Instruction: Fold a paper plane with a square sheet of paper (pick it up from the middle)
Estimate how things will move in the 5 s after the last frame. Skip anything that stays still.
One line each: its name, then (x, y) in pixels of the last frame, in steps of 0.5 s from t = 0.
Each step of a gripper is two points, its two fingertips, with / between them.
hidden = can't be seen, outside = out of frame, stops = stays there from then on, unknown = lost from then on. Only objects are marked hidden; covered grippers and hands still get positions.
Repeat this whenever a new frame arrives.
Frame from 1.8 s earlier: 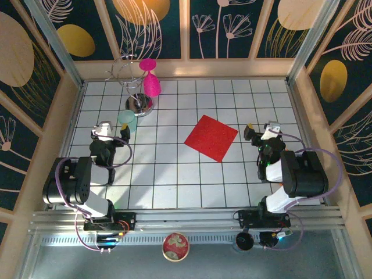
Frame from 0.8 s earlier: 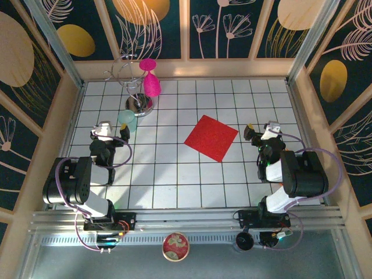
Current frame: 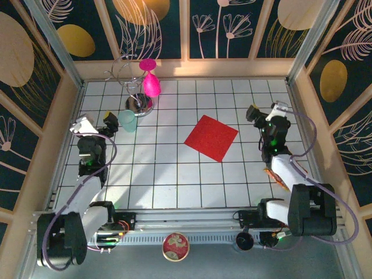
red square paper: (212, 138) (212, 138) (212, 138) (207, 143) (197, 157) (195, 160) (195, 160) (195, 160) (195, 159) (194, 158) (191, 157)
robot's left gripper: (88, 120)/(107, 112) (112, 126)/(125, 118) (131, 131)/(142, 124) (137, 135)/(147, 128) (139, 137)/(149, 129) (158, 135)/(169, 129) (185, 151)/(197, 148) (183, 155)/(194, 153) (180, 159)/(188, 157) (180, 159)/(189, 156) (180, 160)/(193, 155)
robot's right gripper: (254, 106)/(273, 112) (220, 119)/(233, 125) (197, 115)/(208, 120) (193, 122)/(204, 126) (175, 145)/(186, 146) (200, 135)/(211, 140) (205, 147)/(213, 151) (208, 154)/(213, 156) (209, 157)/(212, 159) (205, 155)/(208, 157) (199, 154)/(203, 155)

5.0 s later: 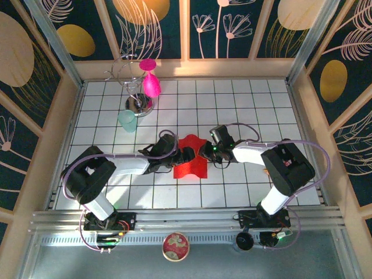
red square paper: (191, 157) (190, 157) (189, 154) (190, 137) (195, 134) (194, 136) (195, 139) (196, 142) stops
robot's left gripper: (180, 160)/(193, 155) (181, 159)/(192, 155) (182, 157)/(187, 156) (186, 135)/(189, 134) (192, 134)/(194, 132) (189, 136)/(191, 134) (184, 140)/(189, 135) (165, 140)/(177, 131) (165, 149)/(177, 141) (174, 152)/(184, 146) (181, 148)/(190, 143)
robot's right gripper: (199, 154)/(203, 155) (195, 155)/(198, 157) (203, 143)/(207, 146) (211, 129)/(216, 135) (200, 130)/(203, 134) (202, 130)/(202, 132) (202, 132)/(202, 132) (205, 123)/(205, 123) (189, 137)/(190, 137) (195, 141)/(196, 141) (197, 138)/(197, 139)

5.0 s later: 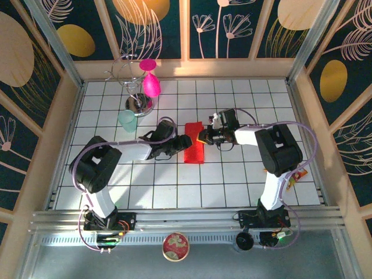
robot's left gripper: (181, 148)/(190, 143) (183, 146)/(190, 143) (183, 147)/(188, 145) (183, 147)/(189, 145) (183, 148)/(190, 145) (183, 148)/(190, 146) (183, 148)/(190, 146) (182, 146)/(190, 144) (185, 133)/(191, 132) (196, 144)/(197, 144) (194, 147)/(195, 146)
robot's right gripper: (197, 139)/(197, 139) (197, 139)/(197, 139) (205, 132)/(208, 134) (206, 135)/(209, 137) (204, 135)/(207, 136) (201, 140)/(202, 141) (198, 142)/(199, 143) (199, 145)/(200, 145) stops

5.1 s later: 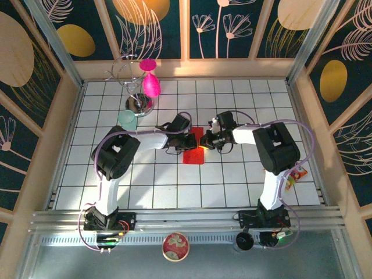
robot's left gripper: (194, 147)/(195, 146) (180, 146)/(181, 146) (198, 140)/(199, 140) (181, 142)/(182, 141) (196, 136)/(197, 136) (189, 138)/(190, 138) (183, 131)/(184, 131) (191, 133)/(192, 133) (187, 129)/(188, 128) (176, 119)/(177, 118) (179, 129)/(181, 129)

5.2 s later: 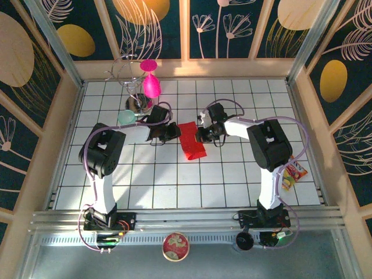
red square paper: (191, 141) (191, 141) (191, 141) (191, 141) (191, 141) (191, 141) (189, 142) (187, 143) (186, 146) stops
robot's left gripper: (178, 135)/(179, 134) (182, 132)/(183, 132) (181, 134)/(182, 134) (181, 134)/(182, 134) (181, 134)/(181, 134) (181, 134)/(181, 134) (178, 128)/(182, 126) (171, 143)/(177, 139) (174, 143)/(179, 140) (176, 145)/(180, 142) (176, 146)/(179, 143)
robot's right gripper: (196, 140)/(196, 140) (196, 140)/(196, 140) (193, 138)/(193, 138) (181, 149)/(181, 149) (182, 152)/(182, 152) (192, 163)/(192, 163) (202, 138)/(204, 139) (198, 147)/(201, 148) (195, 151)/(198, 153) (197, 151)/(200, 153) (194, 156)/(199, 158)

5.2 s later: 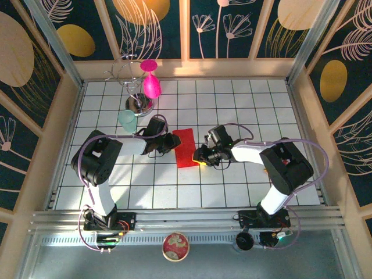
robot's left gripper: (176, 145)/(179, 143) (176, 145)/(179, 143) (177, 139)/(181, 137) stops
robot's right gripper: (193, 159)/(197, 161) (193, 158)/(194, 159) (197, 159)/(197, 159) (198, 160)/(198, 160) (193, 155)/(193, 155) (188, 150)/(188, 150) stops

